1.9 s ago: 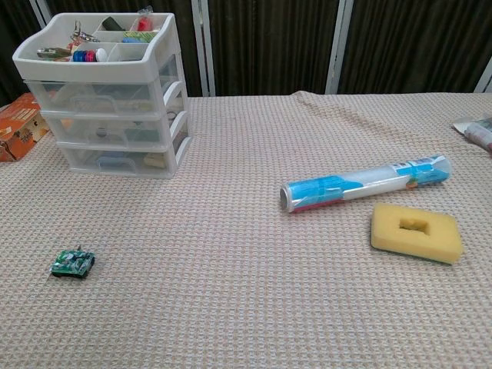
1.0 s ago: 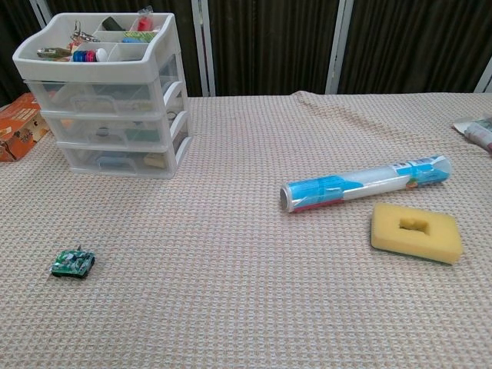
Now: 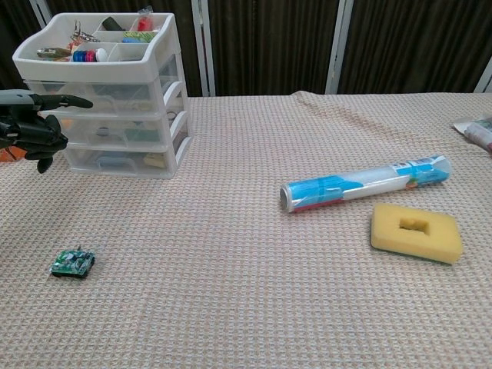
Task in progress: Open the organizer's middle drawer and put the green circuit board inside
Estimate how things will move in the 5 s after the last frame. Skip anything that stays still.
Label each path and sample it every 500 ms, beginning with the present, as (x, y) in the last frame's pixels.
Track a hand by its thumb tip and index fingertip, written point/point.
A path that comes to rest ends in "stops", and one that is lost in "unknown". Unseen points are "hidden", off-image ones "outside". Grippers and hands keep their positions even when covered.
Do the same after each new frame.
clear plastic drawer: (105, 85) (105, 85) (105, 85) (103, 87) (101, 90) (100, 91) (100, 91) (94, 98) (89, 104) (75, 119) (75, 119)
five-fingered robot hand: (42, 171)/(91, 105) (61, 174)/(103, 111) (77, 171)/(114, 111) (76, 168)/(115, 116) (42, 180)/(87, 134) (11, 141)/(60, 102) (1, 112)/(52, 81) (8, 117)/(52, 104) (2, 114)/(42, 112) (0, 127)/(32, 121) (0, 77)/(19, 52)

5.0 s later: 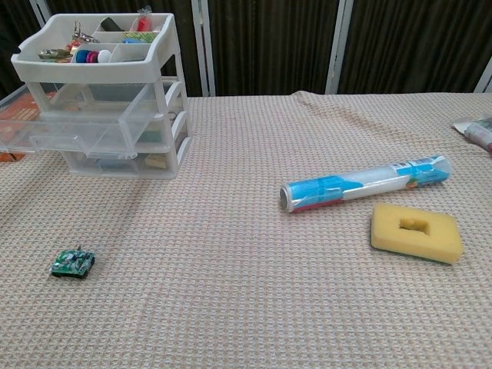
green circuit board: (73, 264) (73, 264) (73, 264) (73, 264) (73, 264) (71, 266) (72, 257) (83, 190) (74, 74) (60, 95) (74, 132)
five-fingered robot hand: (0, 77)/(19, 52) (0, 188)/(12, 139) (0, 241)/(54, 192) (22, 273)/(73, 215) (42, 285)/(86, 234) (59, 279)/(85, 250) (66, 268)/(86, 244) (75, 202)/(96, 177) (67, 85)/(87, 60) (49, 99)/(69, 73) (36, 116)/(68, 76)

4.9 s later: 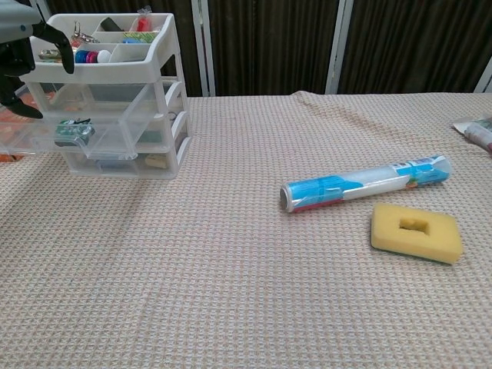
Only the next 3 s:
clear plastic drawer: (75, 121) (75, 121) (75, 121) (75, 121) (83, 110) (95, 95) (101, 88)
green circuit board: (74, 132) (74, 132) (74, 132) (74, 132) (83, 121) (97, 105) (103, 98)
five-fingered robot hand: (42, 117)/(71, 72) (12, 113)/(59, 89) (0, 181)/(32, 160) (0, 228)/(32, 201) (0, 206)/(57, 180) (0, 176)/(70, 152) (0, 165)/(65, 141)

